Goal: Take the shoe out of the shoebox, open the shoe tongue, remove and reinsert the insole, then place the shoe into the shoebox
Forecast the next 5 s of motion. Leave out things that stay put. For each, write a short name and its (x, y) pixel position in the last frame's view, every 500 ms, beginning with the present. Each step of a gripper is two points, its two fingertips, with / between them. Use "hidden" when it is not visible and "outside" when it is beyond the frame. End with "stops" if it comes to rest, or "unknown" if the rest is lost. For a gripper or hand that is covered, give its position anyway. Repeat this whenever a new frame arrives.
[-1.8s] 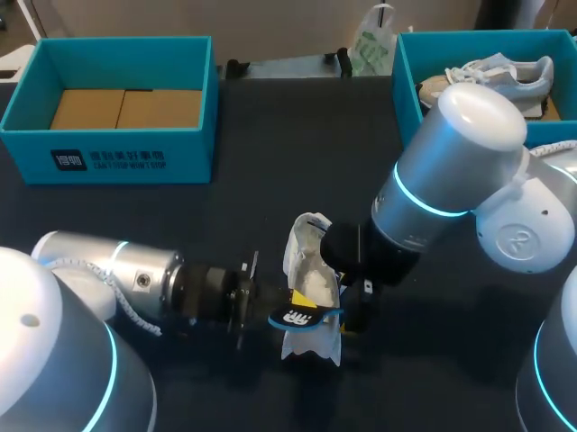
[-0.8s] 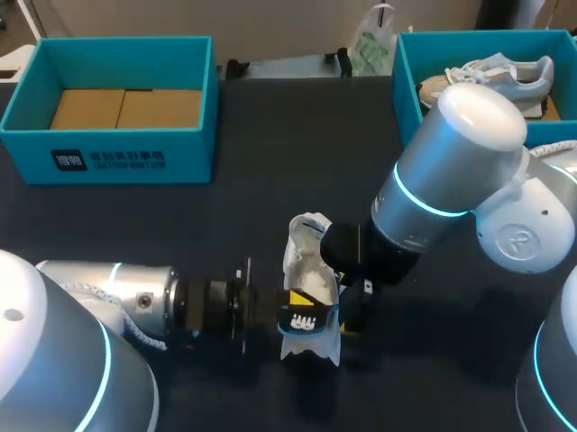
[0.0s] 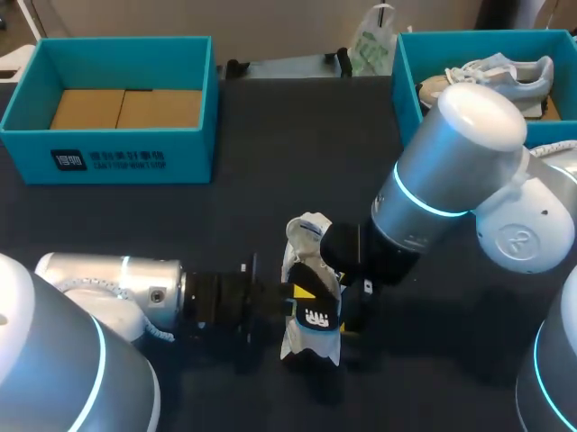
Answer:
black and blue insole: (314, 297) (316, 299) (316, 306) (315, 299) (313, 292) (315, 289) stops
robot's left gripper: (313, 300)/(313, 303) (315, 296)/(314, 303) (316, 299)/(315, 308) (323, 303)/(322, 308) (318, 299)/(318, 303) (314, 296)/(313, 300) (319, 297)/(318, 302) (323, 298)/(320, 311) (319, 303)/(318, 306) (322, 300)/(322, 302) (326, 294)/(323, 310)

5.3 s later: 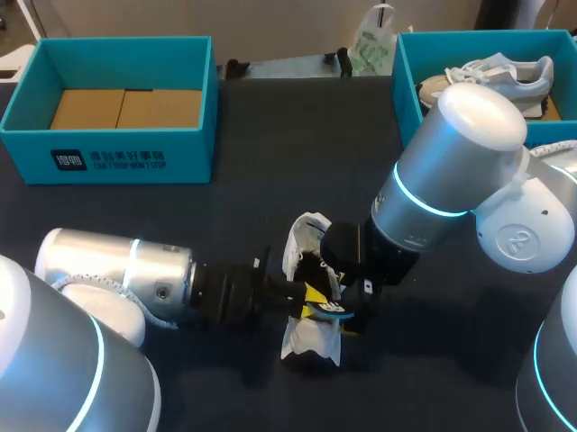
robot's left gripper: (325, 303)/(324, 307) (317, 302)/(316, 304) (322, 298)/(320, 303) (325, 291)/(321, 310) (325, 296)/(322, 310) (323, 307)/(322, 310) (319, 301)/(318, 303) (326, 293)/(320, 309) (322, 295)/(316, 310) (317, 302)/(313, 315) (317, 299)/(315, 302)

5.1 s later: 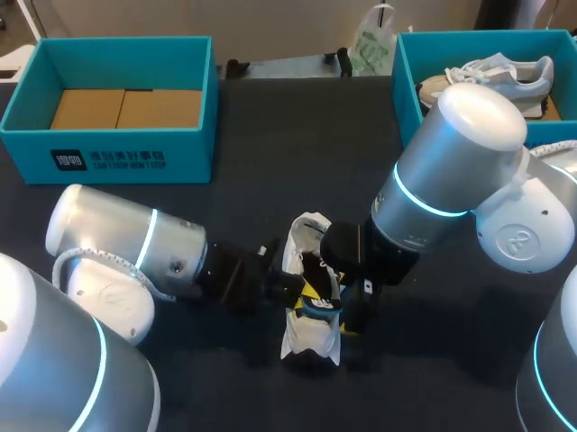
robot's left gripper: (317, 299)/(316, 301) (322, 299)/(320, 303) (320, 295)/(315, 307) (318, 296)/(308, 313) (310, 298)/(300, 313) (302, 293)/(289, 310) (291, 276)/(275, 292) (300, 256)/(283, 266) (308, 247)/(289, 253) (301, 243)/(283, 245) (296, 245)/(296, 245)
robot's right gripper: (345, 332)/(345, 288) (345, 332)/(345, 288) (345, 332)/(345, 288) (348, 331)/(348, 288) (361, 333)/(362, 289) (376, 348)/(374, 302) (409, 345)/(403, 300) (417, 345)/(411, 299) (444, 347)/(440, 303) (476, 357)/(473, 311) (480, 360)/(477, 312)

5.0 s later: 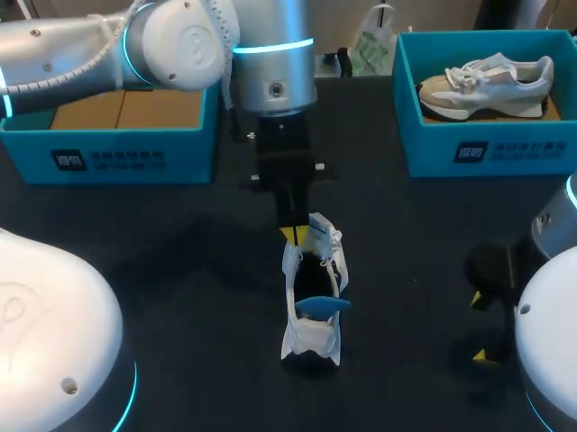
robot's left gripper: (296, 245)/(296, 245) (296, 248)/(295, 248) (298, 257)/(297, 257) (311, 282)/(310, 282) (299, 298)/(298, 298) (304, 308)/(303, 308) (307, 312)/(306, 312) (311, 330)/(310, 330) (314, 309)/(314, 309) (313, 309)/(313, 309) (305, 328)/(304, 328)

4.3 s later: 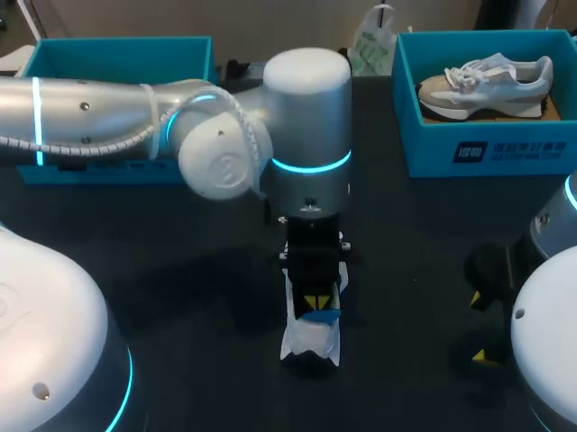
robot's left gripper: (317, 306)/(316, 306) (307, 321)/(306, 321) (309, 334)/(308, 334) (316, 316)/(315, 316) (306, 317)/(305, 317) (298, 317)/(297, 316) (312, 323)/(312, 323) (315, 319)/(314, 319) (309, 292)/(308, 292) (312, 303)/(311, 303) (316, 323)/(315, 323)

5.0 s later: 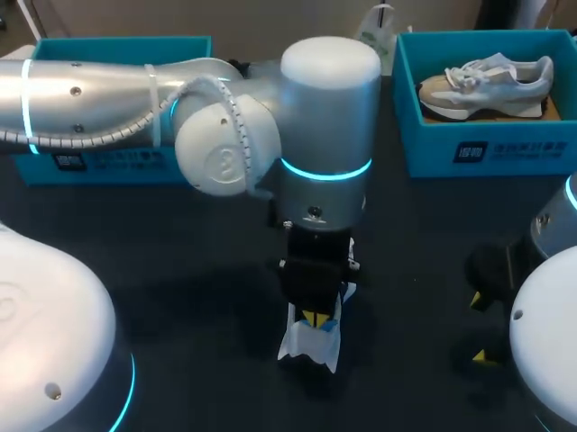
robot's left gripper: (316, 323)/(315, 323) (318, 322)/(317, 322) (315, 322)/(314, 322) (311, 326)/(310, 326) (309, 331)/(308, 331) (312, 315)/(312, 315) (310, 327)/(309, 326) (306, 337)/(306, 337) (314, 326)/(313, 325) (313, 328)/(313, 328) (312, 340)/(311, 340)

